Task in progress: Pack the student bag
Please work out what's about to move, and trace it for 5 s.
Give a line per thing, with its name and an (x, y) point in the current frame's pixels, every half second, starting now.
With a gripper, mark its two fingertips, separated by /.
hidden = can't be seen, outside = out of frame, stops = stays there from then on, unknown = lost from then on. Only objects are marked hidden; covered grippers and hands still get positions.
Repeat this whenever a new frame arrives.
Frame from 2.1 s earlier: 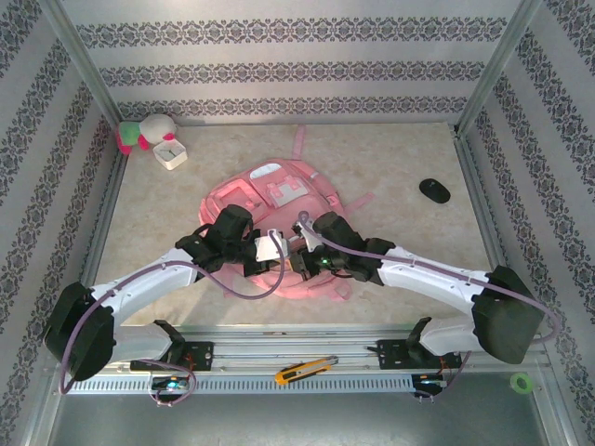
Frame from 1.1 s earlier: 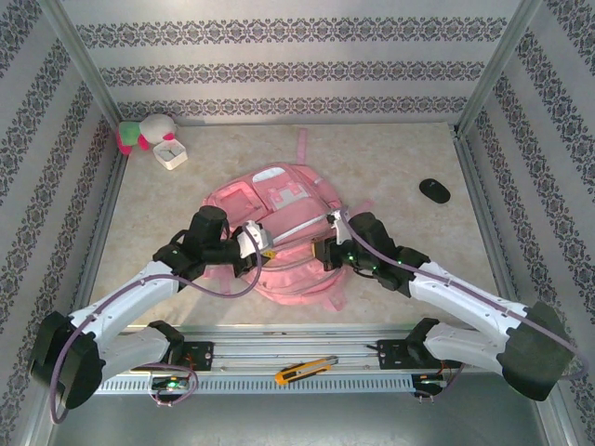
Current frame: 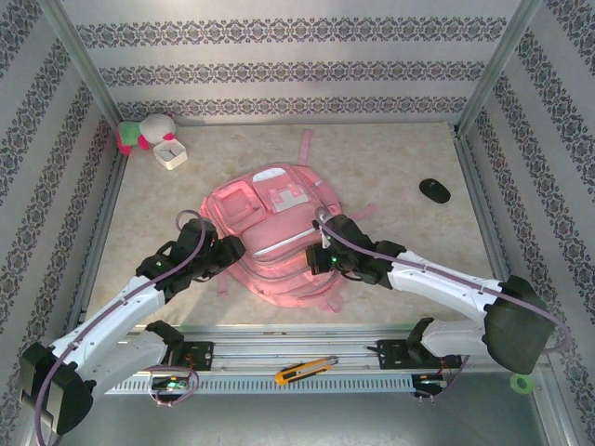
pink backpack: (274, 235) (274, 235) (274, 235) (280, 227) stops
robot's left gripper: (227, 258)/(241, 248) (226, 262)/(238, 251) (232, 263)/(238, 258) (225, 241)/(232, 234) (225, 209)/(239, 207) (247, 222)/(256, 233) (259, 234)/(260, 258) (270, 231)/(269, 243) (270, 238)/(270, 239) stops
robot's right gripper: (309, 255)/(309, 255) (309, 248)/(309, 248) (306, 253)/(306, 253) (290, 254)/(290, 254) (283, 253)/(283, 253) (282, 251)/(282, 251) (281, 250)/(281, 250) (279, 249)/(279, 249) (298, 245)/(298, 245) stops

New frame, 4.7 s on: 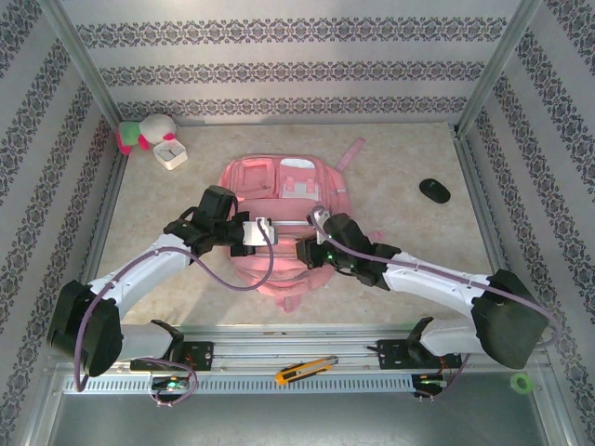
pink backpack: (284, 225) (284, 225) (284, 225) (284, 226) (284, 229) (282, 229) (282, 228) (284, 226) (289, 221) (297, 208) (303, 198)
robot's left gripper: (270, 236)/(270, 237) (270, 231)/(270, 240) (297, 223)/(297, 248) (295, 237)/(295, 238) (283, 225)/(284, 240) (304, 227)/(305, 250) (306, 236)/(306, 238) (290, 211)/(301, 233) (216, 216)/(242, 210) (231, 243)/(251, 236) (245, 211)/(267, 204)
robot's right gripper: (297, 247)/(300, 246) (303, 247)/(303, 247) (303, 249)/(303, 249) (308, 246)/(308, 246) (320, 241)/(320, 241) (317, 244)/(317, 244) (325, 231)/(325, 231) (333, 217)/(345, 218) (322, 224)/(340, 226) (321, 237)/(338, 240) (338, 213)/(354, 218)

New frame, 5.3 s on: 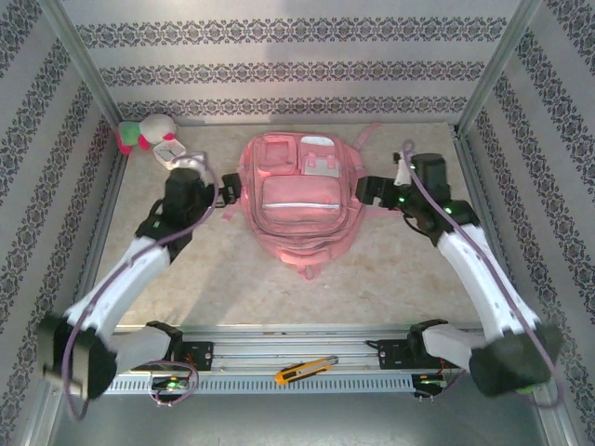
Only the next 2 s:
robot's left gripper: (200, 181)/(234, 178) (181, 225)/(214, 228) (172, 207)/(205, 206) stops
robot's right gripper: (360, 186)/(391, 191) (384, 224)/(417, 225) (377, 208)/(408, 206) (381, 204)/(412, 203) (385, 202)/(417, 203)

